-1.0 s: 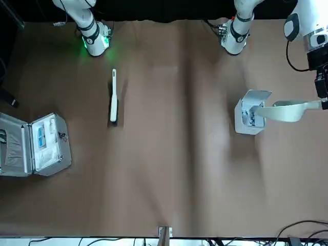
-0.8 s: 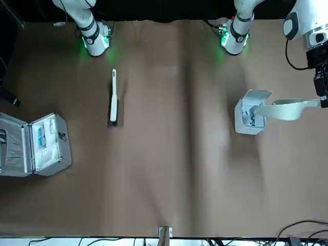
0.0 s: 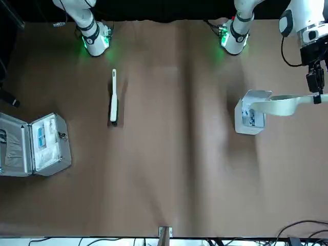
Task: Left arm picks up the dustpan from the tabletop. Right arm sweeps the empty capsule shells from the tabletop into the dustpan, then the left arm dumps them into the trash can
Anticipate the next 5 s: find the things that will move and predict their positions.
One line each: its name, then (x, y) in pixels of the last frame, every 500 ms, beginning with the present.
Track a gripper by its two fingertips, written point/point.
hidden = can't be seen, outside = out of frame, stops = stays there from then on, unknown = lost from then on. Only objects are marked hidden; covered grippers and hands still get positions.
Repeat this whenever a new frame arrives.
pale green dustpan: (282, 106) (279, 106) (278, 106) (277, 106) (279, 112) (282, 118) (285, 117) (287, 124) (285, 139) (283, 154) (279, 161)
left gripper: (17, 107)/(19, 104) (16, 106)/(18, 103) (15, 106)/(17, 103) (14, 106)/(16, 103) (16, 107)/(17, 104) (14, 108)/(16, 104) (12, 107)/(13, 104) (13, 107)/(15, 104) (18, 108)/(20, 105) (23, 110)/(24, 107) (33, 114)/(35, 111)
right gripper: (318, 103)/(317, 95) (314, 103)/(313, 95) (312, 103)/(312, 96) (312, 104)/(311, 96) (314, 113)/(313, 105) (318, 125)/(318, 118) (323, 129)/(323, 121) (324, 138)/(324, 130) (320, 152)/(320, 144) (315, 166)/(315, 158) (308, 171)/(309, 163)

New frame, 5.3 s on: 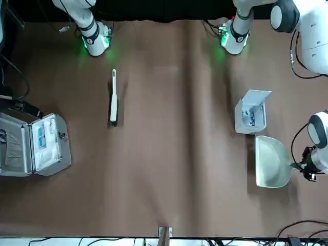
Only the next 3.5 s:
left gripper: (42, 117)/(43, 114) (42, 122)/(44, 119) (45, 126)/(46, 123) (48, 131)/(49, 127) (51, 135)/(52, 131) (53, 137)/(54, 133) (55, 137)/(56, 131) (55, 134)/(55, 127)
right gripper: (303, 172)/(303, 164) (299, 174)/(300, 167) (300, 175)/(301, 167) (304, 174)/(304, 165) (307, 173)/(308, 163) (311, 177)/(310, 158) outside (304, 140)/(301, 135)

